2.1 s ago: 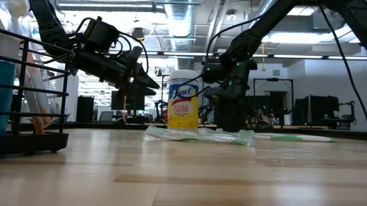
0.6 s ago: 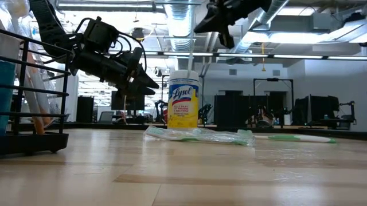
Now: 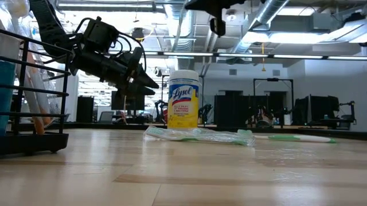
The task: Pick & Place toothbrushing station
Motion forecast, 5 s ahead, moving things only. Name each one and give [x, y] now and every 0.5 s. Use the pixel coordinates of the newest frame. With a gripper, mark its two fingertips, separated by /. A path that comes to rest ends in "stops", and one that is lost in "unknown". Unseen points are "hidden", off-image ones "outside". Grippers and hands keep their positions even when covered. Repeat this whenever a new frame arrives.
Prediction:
green and white toothbrush: [180, 27] [181, 26] [178, 11] hidden hidden hidden hidden hidden hidden [30, 12] [36, 14]
robot's left gripper: [155, 92]/[158, 87] [155, 92]/[158, 87] [156, 91]/[159, 86] [160, 87]/[163, 80] [160, 88]/[162, 81] [160, 87]/[161, 80] [160, 87]/[161, 81] [160, 87]/[161, 81] [160, 88]/[161, 81] [148, 101]/[150, 95] [148, 102]/[149, 95]
robot's right gripper: [185, 8]/[185, 8] [185, 1]/[185, 1] outside outside outside outside outside outside outside outside outside

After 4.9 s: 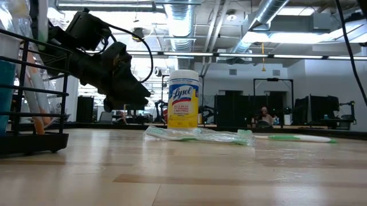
green and white toothbrush: [43, 16] [9, 10] hidden hidden [49, 11] [55, 13] [47, 26] [36, 40] [30, 51] [32, 58] [32, 65]

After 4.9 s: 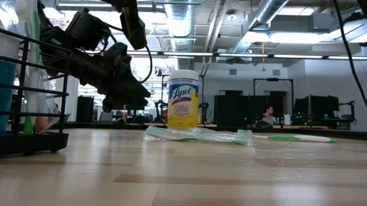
robot's left gripper: [147, 102]/[149, 96] [147, 102]/[149, 96] [148, 102]/[150, 96] [140, 15]/[139, 7] [118, 30]/[119, 23] [119, 69]/[120, 67] [129, 76]/[131, 75] [132, 72]/[134, 71] [127, 85]/[130, 84] [130, 84]/[132, 82] [130, 83]/[133, 81]
robot's right gripper: outside outside [88, 34]/[102, 55] [171, 46]/[176, 54] [215, 87]/[218, 94] [244, 124]/[249, 131] [240, 123]/[245, 130] [238, 117]/[243, 124] [240, 137]/[245, 143] [246, 132]/[250, 139] [253, 135]/[255, 139]

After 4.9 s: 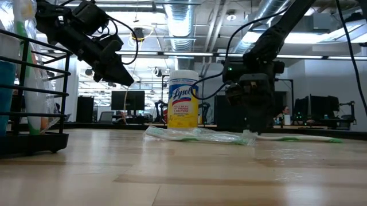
green and white toothbrush: [294, 138] [289, 134] [261, 100] [194, 28] [136, 18] [97, 11] [69, 6] [75, 13] [54, 20] [52, 27] [51, 41]
robot's left gripper: [130, 84]/[133, 81] [131, 83]/[133, 81] [132, 82]/[134, 79] [134, 78]/[137, 75] [137, 75]/[139, 71] [142, 66]/[143, 63] [141, 68]/[142, 65] [128, 90]/[129, 89] [129, 90]/[130, 89] [129, 89]/[130, 88] [130, 87]/[131, 86]
robot's right gripper: [252, 133]/[254, 140] [252, 136]/[252, 137] [230, 99]/[230, 99] [196, 7]/[196, 7] outside outside outside outside outside outside outside

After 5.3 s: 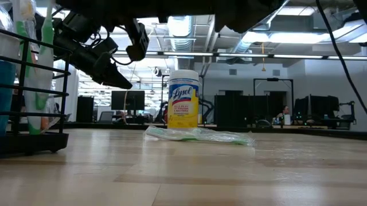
green and white toothbrush: [46, 50] [43, 56] [40, 61] [43, 65] [52, 67] stops
robot's left gripper: [130, 87]/[131, 86] [131, 86]/[132, 85] [131, 86]/[132, 85] [131, 86]/[132, 85] [132, 86]/[133, 82] [123, 94]/[125, 87] [148, 96]/[148, 92] [145, 102]/[140, 97] [148, 123]/[143, 120] [155, 121]/[151, 118] [154, 131]/[149, 128]
robot's right gripper: outside outside [47, 3]/[49, 6] outside outside outside/[179, 2] outside stops

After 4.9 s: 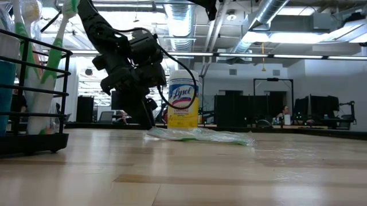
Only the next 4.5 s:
plastic-wrapped green toothbrush: [198, 137] [201, 134] [190, 123] [156, 98] [101, 77] [30, 49] hidden hidden hidden hidden
plastic-wrapped green toothbrush: [213, 134] [215, 134] [218, 134] stops
robot's left gripper: [154, 131]/[149, 128] [151, 137]/[147, 134] [156, 115]/[156, 115] [129, 71]/[129, 71] [81, 25]/[81, 25] outside outside outside outside outside

